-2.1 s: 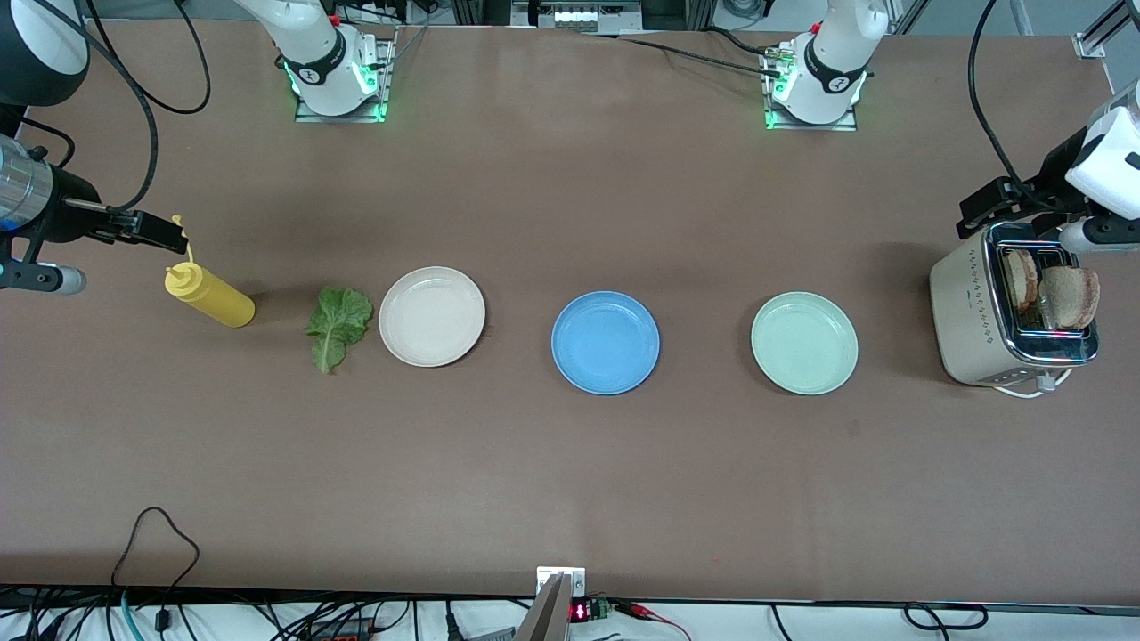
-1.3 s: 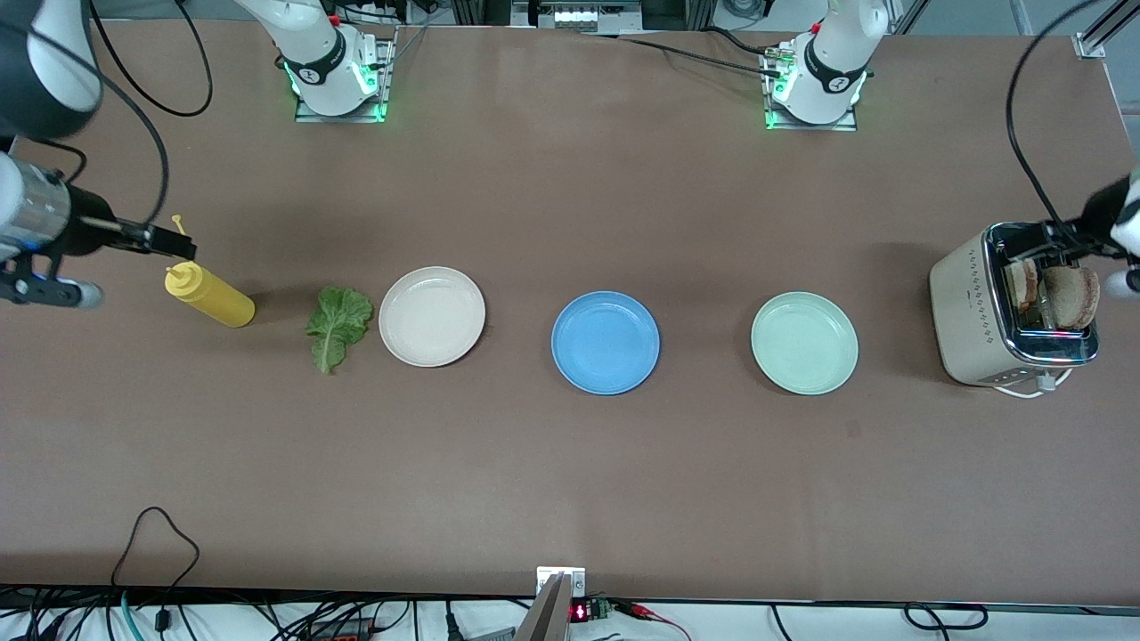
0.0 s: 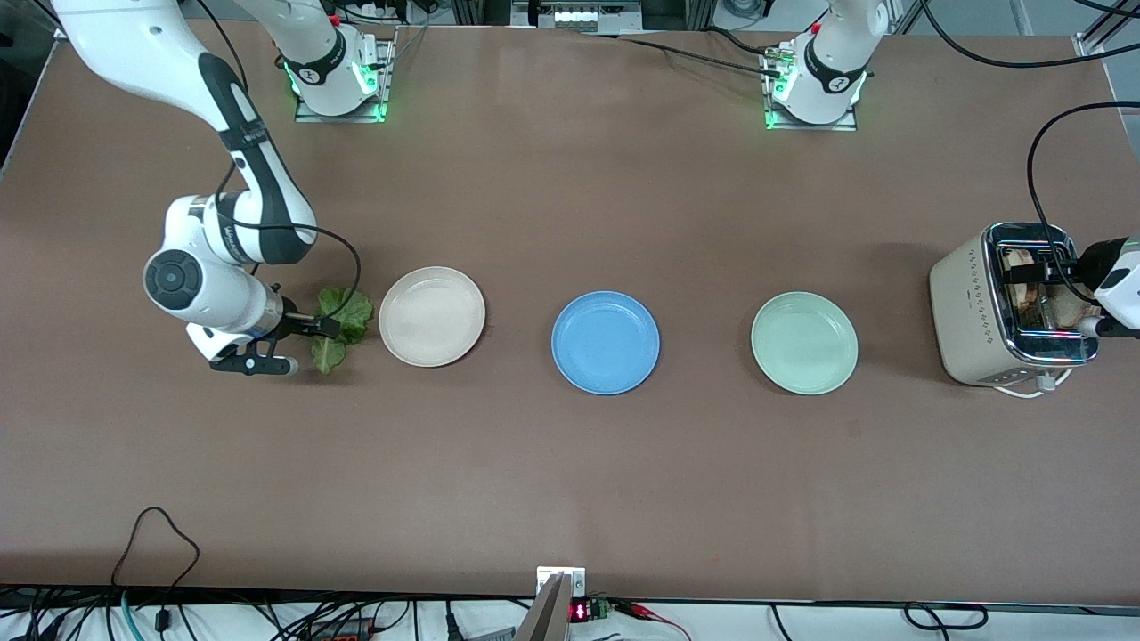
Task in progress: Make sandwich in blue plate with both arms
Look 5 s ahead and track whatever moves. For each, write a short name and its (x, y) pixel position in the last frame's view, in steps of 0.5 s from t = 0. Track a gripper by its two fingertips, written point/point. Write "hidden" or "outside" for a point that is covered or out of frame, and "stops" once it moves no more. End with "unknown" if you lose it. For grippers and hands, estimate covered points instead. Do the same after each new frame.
green lettuce leaf: (338, 324) (338, 324) (337, 321) (335, 320) (331, 315) (335, 311) (337, 310) (338, 310) (340, 310) (342, 310) (382, 311)
bread slice: (1021, 281) (1021, 281) (1064, 266) (1000, 247) (834, 286) (697, 325) (622, 347) (594, 335) (594, 331) (604, 342) (609, 344)
robot's left gripper: (1013, 270)/(1066, 267) (1018, 267)/(1032, 266) (1075, 247)/(1081, 247) (1036, 217)/(1041, 218) (847, 275)/(851, 276) (705, 318)/(709, 319) (630, 337)/(634, 337) (601, 321)/(604, 321) (608, 317)/(611, 317) (610, 322)/(629, 324) (622, 313)/(655, 320)
robot's right gripper: (283, 331)/(329, 334) (297, 342)/(341, 347) (312, 347)/(331, 349) (318, 349)/(323, 350) (304, 345)/(309, 346) (308, 335)/(313, 336) (311, 335)/(315, 336) (311, 335)/(316, 336) (312, 335)/(316, 336) (312, 335)/(317, 336) (350, 334)/(354, 335)

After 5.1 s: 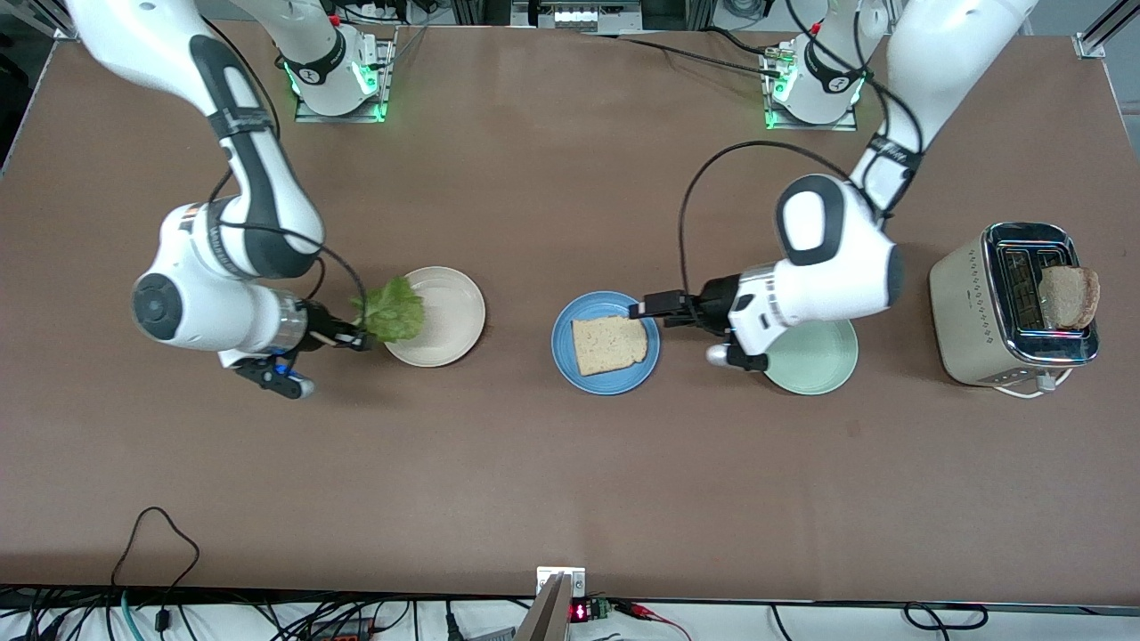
green lettuce leaf: (388, 312) (466, 305) (540, 312) (573, 319) (592, 326) (597, 330) (592, 336) stops
robot's left gripper: (630, 314)/(663, 320) (732, 317)/(766, 325) (824, 316)/(875, 330) (944, 333)/(1014, 338) (975, 279)/(1048, 277) (955, 234)/(1026, 232) (949, 228)/(1021, 227) (947, 228)/(1019, 227) (941, 232)/(1013, 232) stops
robot's right gripper: (359, 333)/(364, 335) (437, 322)/(441, 325) (512, 321)/(516, 324) (543, 330)/(546, 333) (562, 338)/(565, 341) (566, 340)/(572, 346) (558, 334)/(578, 352) (550, 336)/(577, 362) (489, 345)/(522, 378) (386, 315)/(429, 343) (264, 289)/(315, 304)

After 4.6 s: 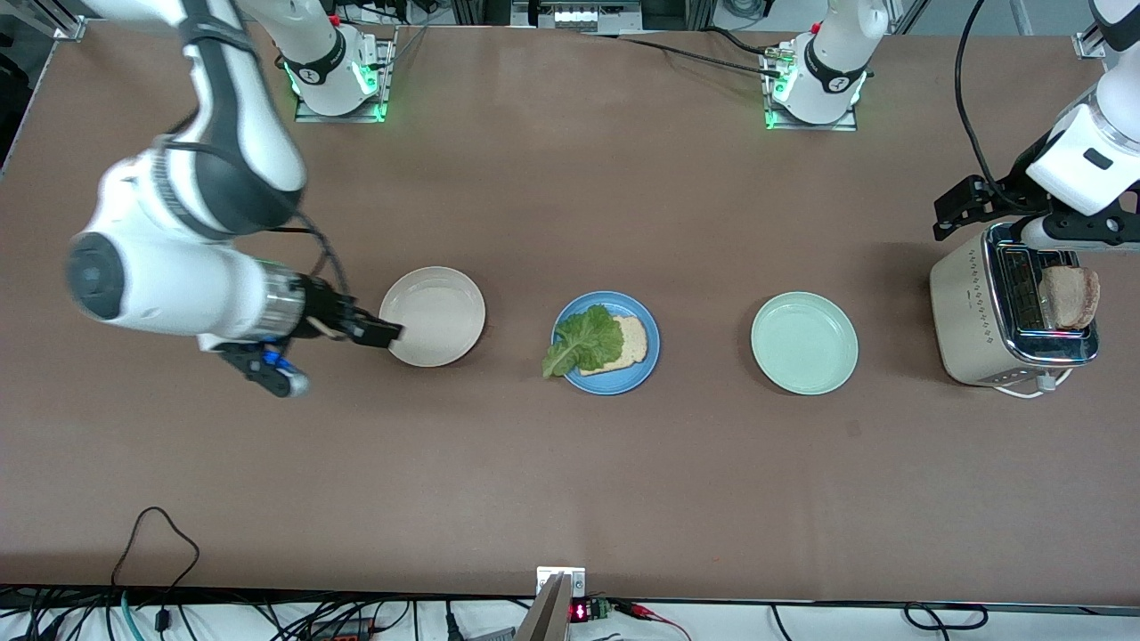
yellow squeeze bottle: hidden (212, 296) (212, 296) (212, 296) (212, 296) (212, 296) (212, 296) (215, 299) (225, 311) (249, 322) (311, 317)
robot's right gripper: (349, 305)/(394, 330) (227, 277)/(280, 286) (122, 241)/(171, 223) (85, 265)/(127, 225) (117, 284)/(148, 239) (144, 294)/(170, 250) (184, 307)/(206, 265) (217, 323)/(237, 281) (235, 327)/(249, 298) (251, 348)/(267, 319) (301, 339)/(320, 309)

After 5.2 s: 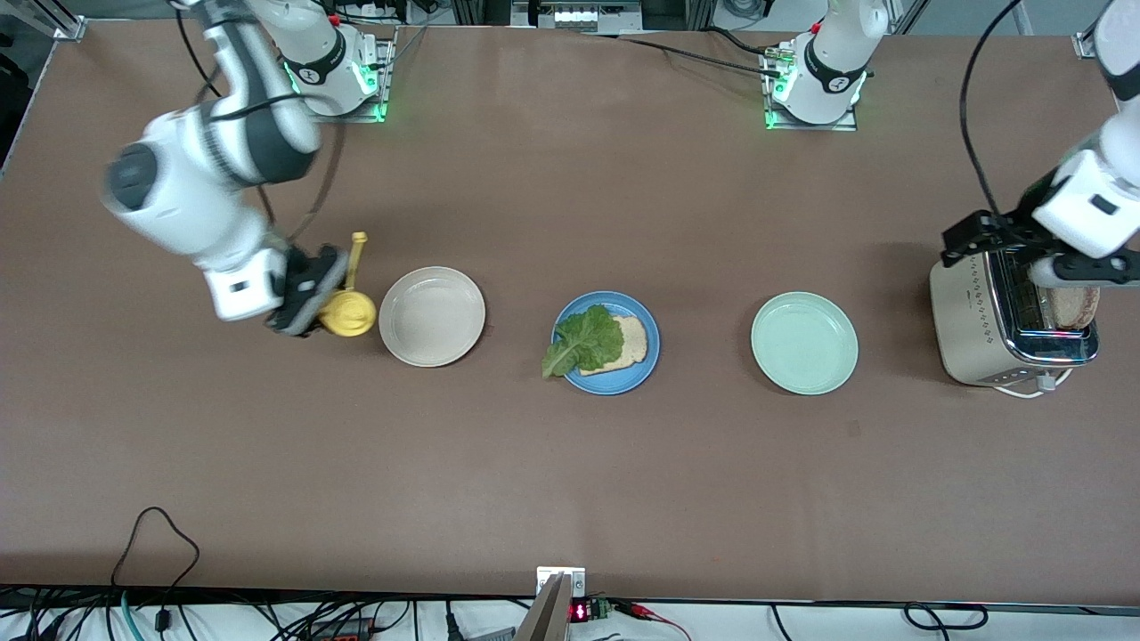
yellow squeeze bottle: (347, 312) (413, 304) (479, 297) (499, 322) (461, 335) (340, 312) (267, 299) (226, 296) (239, 303) stops
bread slice: (1069, 297) (1069, 297) (1069, 297) (1069, 297) (1069, 297) (1069, 297) (1069, 297) (1070, 296) (1035, 292) (907, 295) (713, 329)
robot's left gripper: (949, 259)/(1019, 257) (989, 266)/(1059, 259) (1009, 279)/(1075, 268) (1013, 283)/(1077, 271) (1056, 286)/(1123, 279) (1072, 295)/(1130, 299) (1063, 287)/(1113, 294) (1066, 279)/(1077, 280) outside (937, 272)/(943, 275) (708, 323)/(713, 325)
robot's right gripper: (332, 329)/(353, 300) (419, 298)/(437, 272) (462, 312)/(476, 288) (483, 336)/(496, 313) (440, 348)/(460, 325) (303, 326)/(326, 297) (240, 316)/(257, 286) (231, 318)/(244, 288) (255, 324)/(264, 296) (256, 327)/(264, 301) (246, 336)/(262, 292)

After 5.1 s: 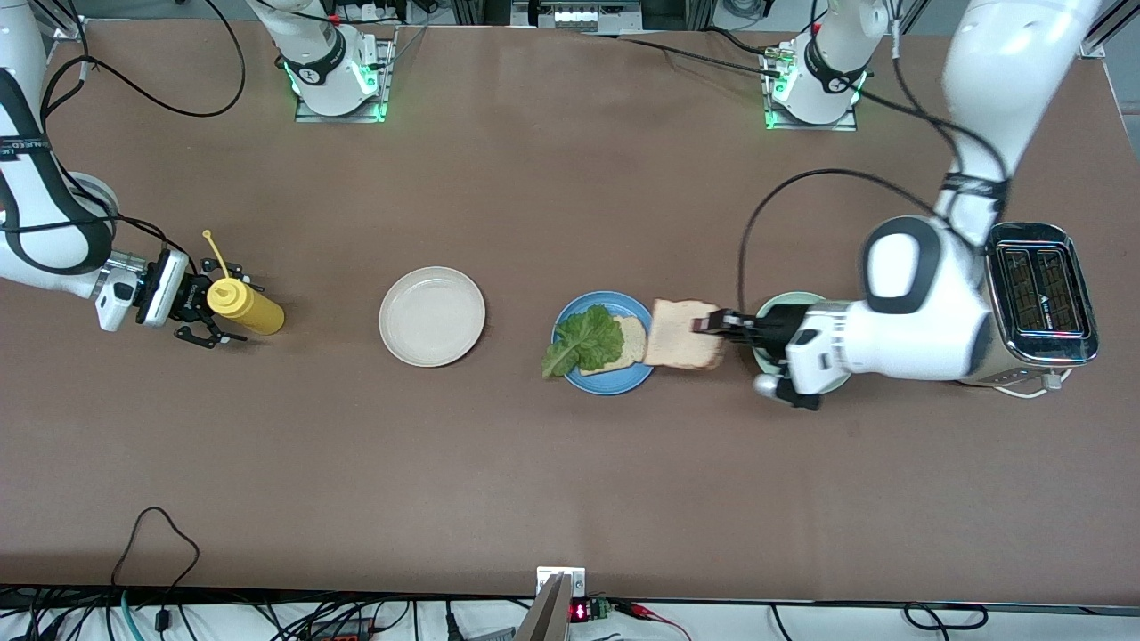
bread slice: (684, 335) (615, 344) (606, 340) (607, 342) (611, 344) (619, 358) stops
robot's left gripper: (694, 324)/(699, 326) (625, 334)/(629, 335) (615, 329)/(618, 330) (620, 331)/(622, 332) (619, 335)/(634, 342) (652, 354)/(674, 370) (662, 350)/(686, 371) (733, 324)/(771, 349) (849, 328)/(903, 348) (949, 288)/(1018, 291) (967, 212)/(1039, 213)
robot's right gripper: (246, 337)/(261, 292) (240, 331)/(255, 285) (224, 324)/(239, 280) (159, 326)/(177, 280) (69, 331)/(97, 281) (101, 319)/(144, 268) (127, 271)/(196, 240) (100, 260)/(173, 246) (98, 258)/(169, 247) (87, 257)/(159, 248) (79, 257)/(149, 249)

